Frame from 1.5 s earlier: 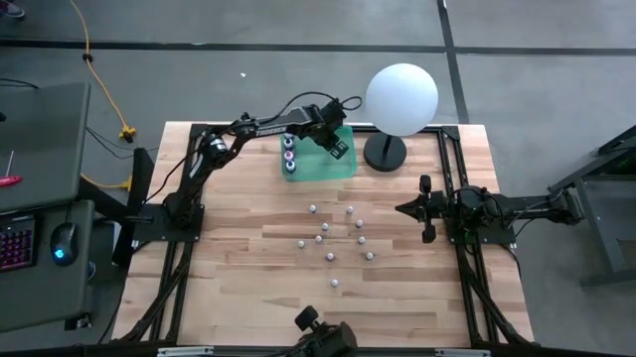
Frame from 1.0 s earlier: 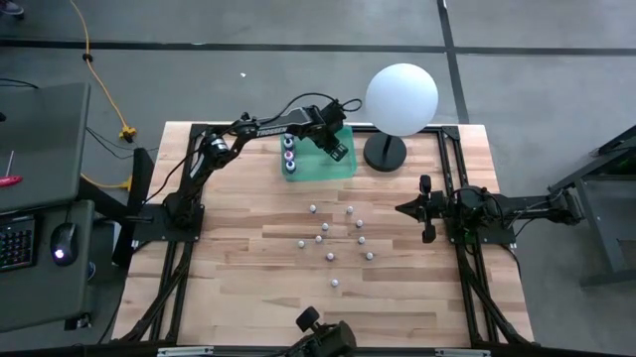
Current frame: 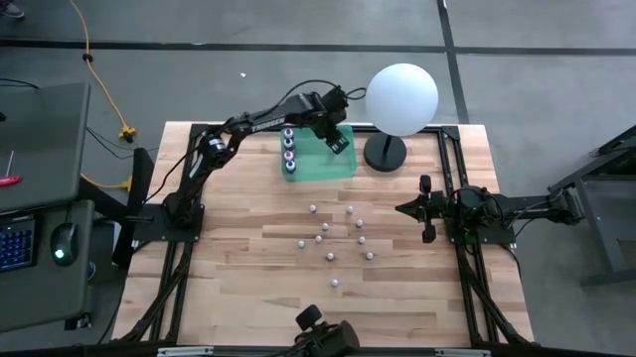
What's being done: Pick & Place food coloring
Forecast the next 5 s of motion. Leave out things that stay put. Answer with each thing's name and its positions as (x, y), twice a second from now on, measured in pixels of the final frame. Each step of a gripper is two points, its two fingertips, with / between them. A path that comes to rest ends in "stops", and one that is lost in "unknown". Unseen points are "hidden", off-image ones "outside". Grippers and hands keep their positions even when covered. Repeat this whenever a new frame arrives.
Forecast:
robot's left gripper: (332, 134)/(337, 140) (313, 131)/(317, 138) (290, 109)/(295, 115) (257, 99)/(263, 107) (246, 139)/(252, 146) (273, 211)/(274, 219) (288, 232)/(289, 240) (290, 240)/(291, 250) (297, 229)/(298, 246) (301, 234)/(301, 250) (302, 239)/(302, 250)

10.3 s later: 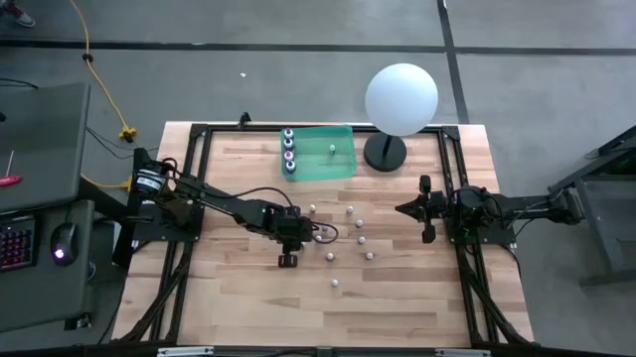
small white-capped food coloring bottle: (301, 244) (301, 240) hidden hidden hidden hidden hidden hidden hidden hidden (315, 147)
robot's left gripper: (304, 242)/(304, 245) (303, 236)/(303, 239) (312, 215)/(312, 218) (317, 155)/(318, 157) (321, 137)/(322, 139) (322, 135)/(324, 137) (319, 134)/(321, 135) (308, 131)/(310, 133) (312, 138)/(314, 139) (315, 141)/(318, 144) (314, 141)/(319, 145)

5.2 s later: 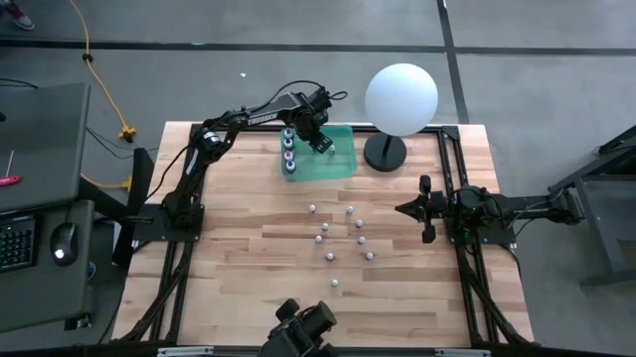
robot's left gripper: (314, 140)/(319, 145) (319, 130)/(323, 135) (318, 126)/(322, 132) (310, 154)/(312, 161) (317, 198)/(319, 207) (332, 235)/(332, 245) (341, 266)/(339, 275) (331, 274)/(329, 283) (332, 279)/(330, 289) (336, 276)/(335, 290) (337, 273)/(336, 289)

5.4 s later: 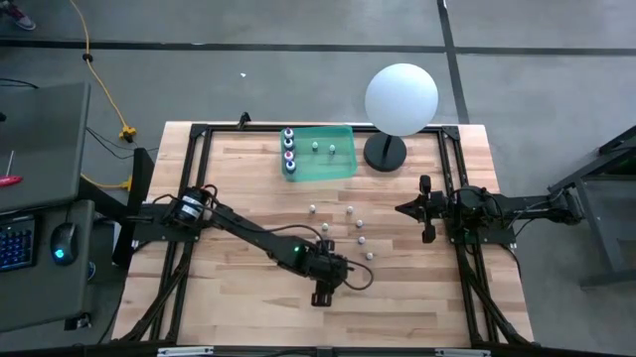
robot's left gripper: (339, 271)/(338, 286) (337, 276)/(336, 288) (337, 278)/(336, 289) (337, 278)/(336, 289) (337, 278)/(336, 289) (337, 278)/(336, 289) (337, 281)/(336, 286) (333, 281)/(333, 284) (342, 264)/(342, 269) (340, 244)/(340, 248) (336, 185)/(337, 189)

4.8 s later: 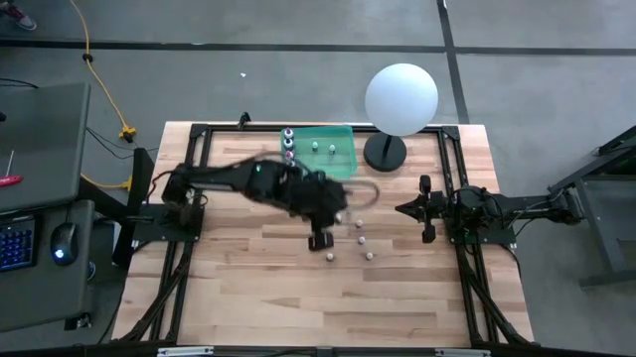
robot's left gripper: (337, 213)/(338, 217) (325, 146)/(327, 149) (322, 128)/(324, 131) (322, 128)/(325, 130) (328, 140)/(330, 142) (331, 147)/(333, 149) (328, 148)/(330, 150) (324, 144)/(327, 145) (320, 144)/(322, 146) (317, 144)/(319, 146) (320, 155)/(322, 157)

